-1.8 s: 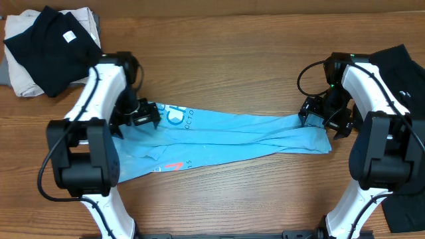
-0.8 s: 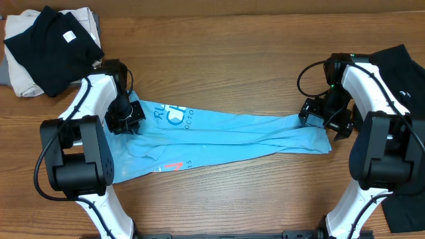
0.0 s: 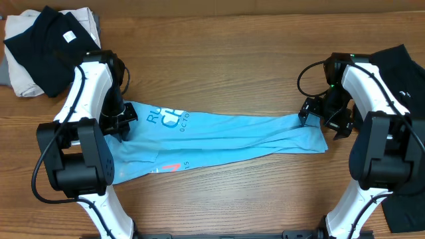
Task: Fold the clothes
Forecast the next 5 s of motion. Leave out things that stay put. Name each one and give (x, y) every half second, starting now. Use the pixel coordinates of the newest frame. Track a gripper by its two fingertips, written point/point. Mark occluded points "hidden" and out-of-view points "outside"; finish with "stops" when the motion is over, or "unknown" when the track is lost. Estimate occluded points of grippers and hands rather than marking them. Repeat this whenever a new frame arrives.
light blue printed T-shirt: (197, 139) (197, 139) (197, 139) (197, 139) (196, 142) (194, 142) (193, 140) (193, 140) (191, 140) (197, 139) (208, 138)
robot's left gripper: (122, 142)/(122, 142) (119, 165)/(132, 161) (129, 141)/(130, 140) (160, 147)/(160, 147) (153, 152)/(153, 151) (140, 149)/(140, 149) (107, 130)/(107, 130) (88, 131)/(115, 111) stops
robot's right gripper: (305, 126)/(335, 139) (301, 124)/(331, 138) (294, 112)/(304, 116) (280, 126)/(282, 127) (300, 141)/(300, 141) (306, 138)/(308, 139) (311, 103)/(339, 118) (325, 103)/(350, 121) (302, 120)/(323, 138) (301, 141)/(302, 141) (335, 120)/(336, 120)

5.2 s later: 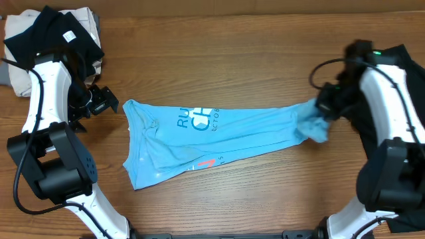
light blue printed T-shirt: (212, 137) (205, 138) (198, 139) (193, 139) stops
robot's right gripper: (318, 116)/(318, 116) (271, 115)/(272, 116) (237, 130)/(240, 131) (215, 132)/(236, 135) (252, 123)/(266, 126) (237, 150)/(244, 151) (224, 158)/(232, 160) (220, 157)/(233, 162) (221, 157)/(233, 161) (226, 159)/(226, 159) (220, 145)/(220, 145)

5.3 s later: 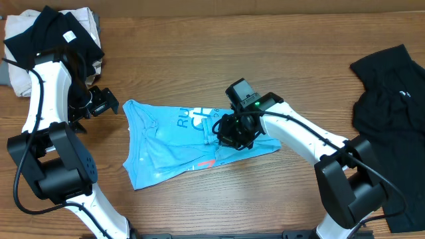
light blue printed T-shirt: (193, 139) (193, 139) (193, 139) (193, 139) (193, 139) (193, 139) (193, 139) (193, 139) (201, 137) (194, 142) (160, 133)
robot's left gripper: (88, 132)/(116, 114) (88, 132)/(116, 114) (88, 132)/(116, 114) (88, 132)/(116, 113) (88, 132)/(116, 113) (88, 132)/(116, 113) (103, 135)/(129, 117) (127, 144)/(147, 125) (160, 130)/(173, 118) (154, 137)/(155, 137) (104, 114)/(105, 114)
robot's right gripper: (221, 144)/(221, 144) (211, 141)/(211, 141) (212, 147)/(223, 151) (228, 112)/(239, 116) (220, 133)/(229, 136) (231, 148)/(237, 151) (260, 84)/(286, 99) (313, 81)/(338, 102) (307, 83)/(333, 102) stops

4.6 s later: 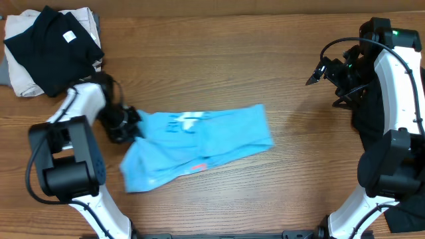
light blue printed T-shirt: (191, 143) (153, 131) (163, 131) (185, 134) (194, 135) (195, 135) (195, 135) (196, 136) stops
robot's left gripper: (141, 139)/(141, 138) (104, 110)/(104, 109) (145, 106)/(145, 105) (203, 118)/(205, 117) (210, 132)/(241, 130) (165, 101)/(200, 95) (169, 123)/(198, 116) (196, 127)/(197, 127) (224, 153)/(238, 155) (214, 136)/(237, 136) (169, 121)/(196, 116)
robot's right gripper: (307, 85)/(333, 104) (307, 85)/(333, 104) (307, 85)/(333, 104) (304, 86)/(331, 105) (293, 86)/(321, 103) (293, 85)/(320, 102) (293, 83)/(320, 99) stops

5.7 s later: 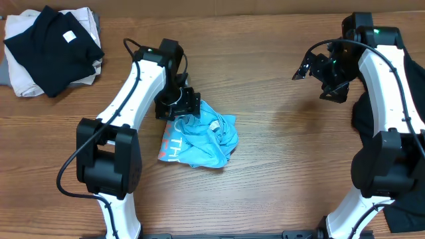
robot's left gripper: (176, 119)/(200, 116) (186, 123)/(197, 122) (194, 117)/(195, 117) (221, 111)/(225, 111) (232, 119)/(235, 119) (197, 119)/(217, 120) (209, 147)/(229, 149) (219, 153)/(221, 153) (232, 160)/(235, 161) (238, 155)/(251, 159) (201, 102)/(222, 100)

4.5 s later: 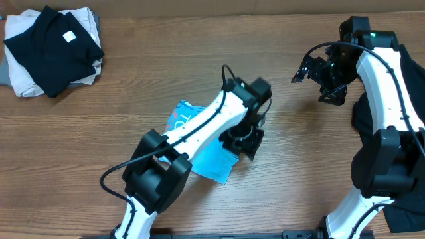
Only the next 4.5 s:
robot's left gripper: (238, 155)/(251, 159) (201, 102)/(222, 100) (212, 106)/(236, 108) (213, 106)/(223, 108) (225, 109)/(225, 109) (236, 103)/(241, 104) (249, 119)/(259, 122) (242, 93)/(272, 101) (170, 75)/(201, 74) (161, 111)/(181, 102)

